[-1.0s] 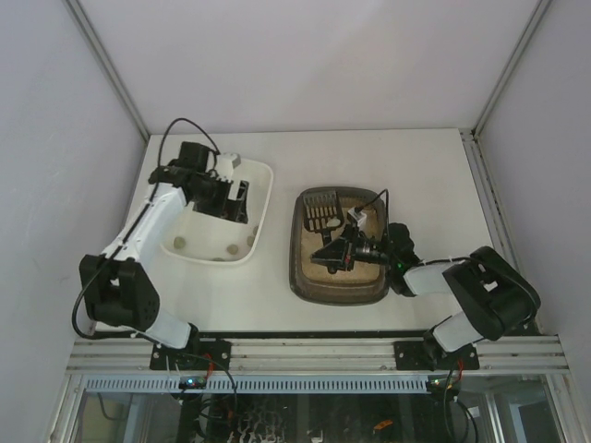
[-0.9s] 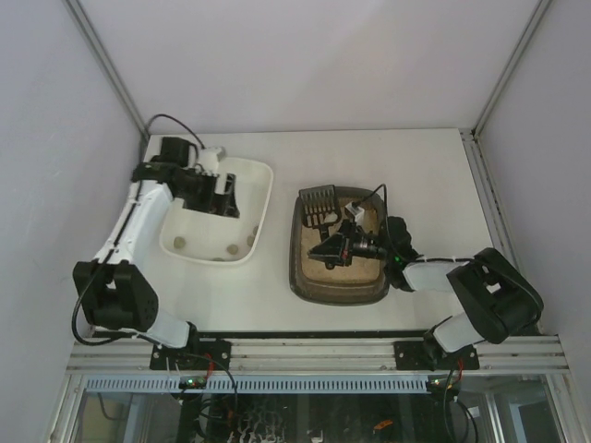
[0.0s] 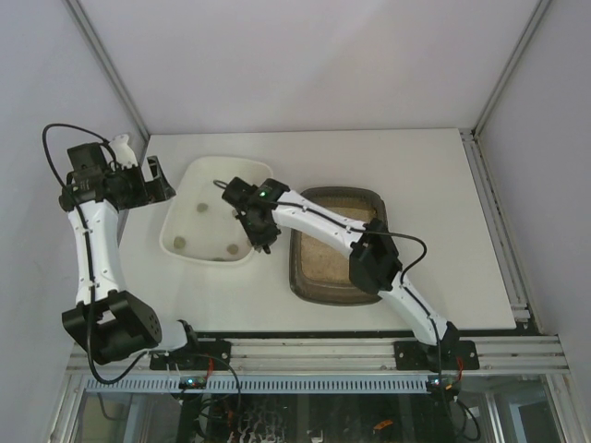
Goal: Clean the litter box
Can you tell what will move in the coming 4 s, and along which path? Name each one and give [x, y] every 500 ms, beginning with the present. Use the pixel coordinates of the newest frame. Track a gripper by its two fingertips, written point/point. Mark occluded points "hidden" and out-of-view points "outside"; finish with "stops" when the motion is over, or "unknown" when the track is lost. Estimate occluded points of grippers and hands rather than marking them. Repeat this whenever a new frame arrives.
black slotted litter scoop: [252, 215] [235, 221] [236, 212] [286, 207] [328, 221] [327, 233] [330, 241] stops
robot's left gripper: [142, 199]/[173, 192] [136, 202]/[168, 195] [133, 201]/[166, 194] [142, 204]/[173, 195] [158, 211]/[185, 202] [163, 211]/[189, 202] stops
robot's right gripper: [262, 248]/[266, 246] [263, 239]/[266, 236] [258, 233]/[260, 230] [326, 232]/[330, 232] [326, 264]/[329, 265] [320, 278]/[323, 279] [311, 274]/[335, 279] [327, 266]/[360, 270] [337, 255]/[372, 257]

